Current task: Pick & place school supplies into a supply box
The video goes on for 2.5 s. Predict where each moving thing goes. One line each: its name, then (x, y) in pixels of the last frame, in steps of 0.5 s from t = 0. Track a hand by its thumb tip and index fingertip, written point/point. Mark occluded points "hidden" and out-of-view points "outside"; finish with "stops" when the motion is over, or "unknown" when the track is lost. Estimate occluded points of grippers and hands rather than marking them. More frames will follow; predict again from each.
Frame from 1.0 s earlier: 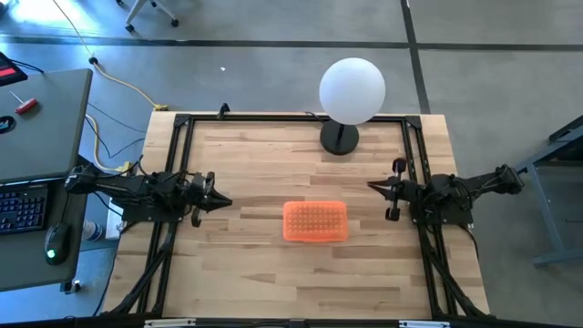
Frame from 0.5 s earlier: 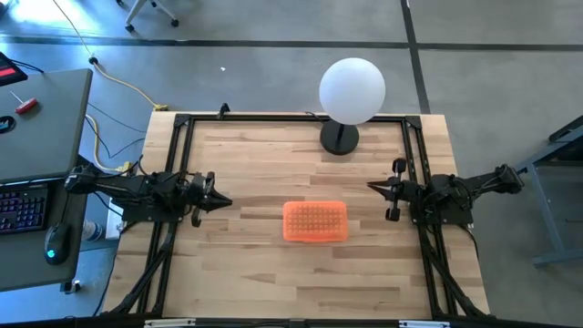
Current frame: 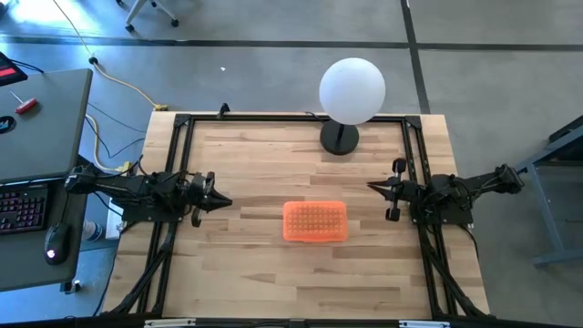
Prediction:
gloved human hand: outside outside outside (0, 284)/(5, 273) (23, 258)/(31, 247) (38, 241)/(48, 229)

